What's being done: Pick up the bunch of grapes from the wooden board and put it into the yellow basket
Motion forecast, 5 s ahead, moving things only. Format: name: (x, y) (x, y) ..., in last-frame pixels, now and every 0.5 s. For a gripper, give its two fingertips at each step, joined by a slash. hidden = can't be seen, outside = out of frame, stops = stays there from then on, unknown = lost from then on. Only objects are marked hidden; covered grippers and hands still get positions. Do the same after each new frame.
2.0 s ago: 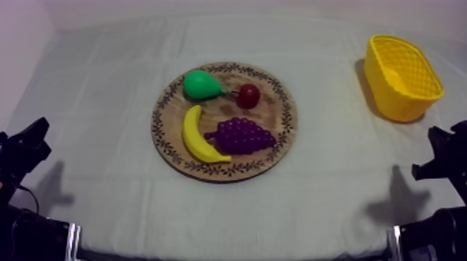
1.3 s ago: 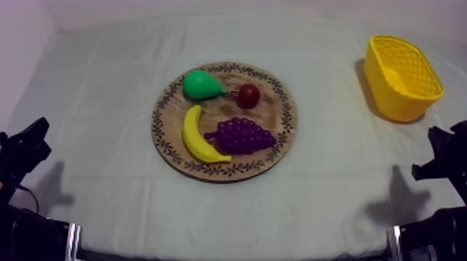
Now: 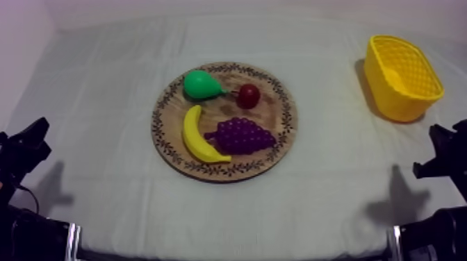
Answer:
purple bunch of grapes: (242, 136) (242, 136) (242, 136) (242, 136) (242, 136) (242, 136) (242, 136) (242, 136) (242, 134) (242, 130) (243, 126)
robot's right gripper: (437, 132)/(437, 132) (446, 91)/(446, 90) (420, 13)/(420, 13) outside (310, 2)/(310, 2) (256, 40)/(256, 39) (232, 76)/(239, 53) (237, 102)/(250, 50) (248, 133)/(254, 87) (241, 151)/(246, 109) (238, 145)/(242, 118)

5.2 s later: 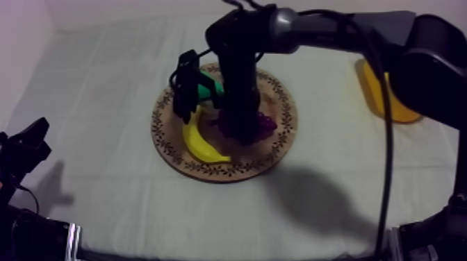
purple bunch of grapes: (243, 125) (298, 67) (364, 5) (404, 26) (420, 50) (404, 71) (398, 75) stops
robot's right gripper: (241, 138)/(245, 110) (272, 76)/(282, 48) outside (406, 6)/(431, 5) (403, 50)/(427, 50) (388, 68)/(415, 68) (395, 61)/(428, 60) (429, 66)/(461, 66) (448, 82)/outside (450, 120)/(460, 118) (444, 137)/(445, 136)

